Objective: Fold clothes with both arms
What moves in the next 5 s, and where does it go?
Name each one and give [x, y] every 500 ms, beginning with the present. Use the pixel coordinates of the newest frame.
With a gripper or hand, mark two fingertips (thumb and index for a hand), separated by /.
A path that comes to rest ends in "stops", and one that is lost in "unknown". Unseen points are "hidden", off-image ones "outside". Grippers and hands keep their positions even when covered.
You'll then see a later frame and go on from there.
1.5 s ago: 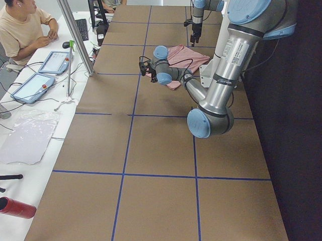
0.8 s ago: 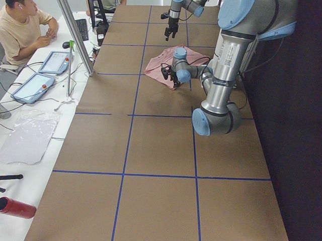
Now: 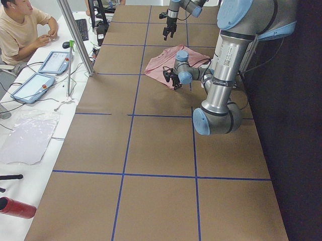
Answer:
pink shirt: [175, 66] [167, 69] [158, 72] [150, 76] [148, 76] [147, 77] stops
robot's left gripper: [176, 89]/[174, 85] [172, 88]/[172, 88] [149, 83]/[149, 83] [120, 83]/[120, 83] [114, 83]/[113, 79] [117, 83]/[117, 78] [118, 83]/[117, 78] [118, 83]/[117, 78] [118, 84]/[118, 79] [121, 82]/[120, 77] [152, 82]/[150, 76]
robot's right gripper: [166, 41]/[172, 38] [166, 41]/[172, 38] [166, 41]/[172, 38] [166, 42]/[172, 39] [165, 52]/[172, 50] [170, 63]/[176, 60] [170, 66]/[175, 64] [171, 68]/[176, 66] [173, 67]/[174, 67] [173, 66]/[174, 66] [174, 63]/[174, 63]

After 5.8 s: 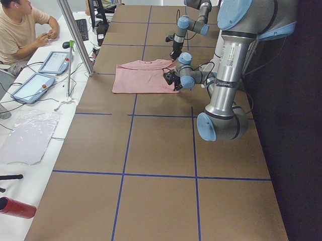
pink shirt: [145, 77] [145, 77] [145, 77] [147, 77] [152, 75] [157, 74] [156, 74] [153, 74] [150, 75] [147, 75] [144, 75]
human hand on the left: [47, 34]/[51, 37] [46, 35]/[50, 37] [44, 35]/[48, 37] [39, 33]/[43, 34] [25, 25]/[26, 24] [10, 17]/[9, 13] [8, 15]/[6, 11] [9, 15]/[6, 12] [16, 21]/[15, 19] [28, 31]/[29, 31] [38, 40]/[41, 41]
robot's left gripper: [175, 91]/[171, 85] [178, 93]/[174, 87] [179, 94]/[176, 89] [178, 92]/[178, 91] [181, 81]/[181, 81] [186, 67]/[186, 67] [163, 69]/[163, 68] [150, 76]/[150, 76] [140, 81]/[140, 81] [119, 89]/[119, 84] [115, 96]/[116, 89]
robot's right gripper: [174, 63]/[174, 63] [174, 63]/[174, 63] [174, 63]/[174, 63] [174, 63]/[174, 63] [179, 58]/[179, 58] [184, 47]/[184, 47] [161, 47]/[161, 47] [151, 52]/[151, 52] [145, 57]/[145, 57] [129, 56]/[133, 55] [127, 47]/[134, 44]

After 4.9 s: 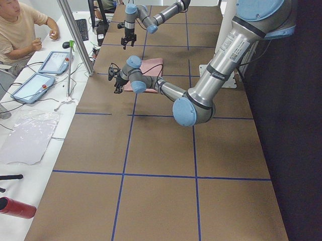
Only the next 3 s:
human hand on the left: [38, 40]/[41, 41] [40, 39]/[44, 41] [45, 35]/[49, 37] [48, 33]/[53, 34] [48, 34]/[53, 34] [48, 34]/[53, 35] [47, 34]/[52, 37]
human hand on the right: [50, 35]/[52, 38] [52, 33]/[55, 37] [51, 34]/[54, 38] [52, 33]/[55, 37] [54, 29]/[60, 31] [55, 27]/[61, 28] [52, 30]/[57, 33]
robot's left gripper: [115, 94]/[116, 88] [107, 116]/[110, 109] [99, 140]/[104, 132] [108, 163]/[114, 152] [126, 169]/[131, 151] [130, 168]/[134, 150] [133, 171]/[137, 152]
robot's right gripper: [126, 49]/[133, 46] [134, 28]/[139, 25] [148, 10]/[150, 7] [156, 4]/[156, 0] stops

